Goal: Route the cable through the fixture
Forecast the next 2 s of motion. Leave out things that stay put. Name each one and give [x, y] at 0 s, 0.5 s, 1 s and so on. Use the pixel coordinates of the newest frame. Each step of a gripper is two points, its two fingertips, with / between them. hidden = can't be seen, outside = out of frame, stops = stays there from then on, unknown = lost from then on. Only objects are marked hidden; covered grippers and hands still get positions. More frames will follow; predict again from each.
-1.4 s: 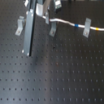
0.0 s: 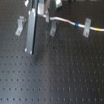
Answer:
robot gripper: [47, 22]/[48, 19] [48, 25]/[49, 22] [48, 26]/[49, 24] [47, 22]/[49, 19] [47, 21]/[49, 19]

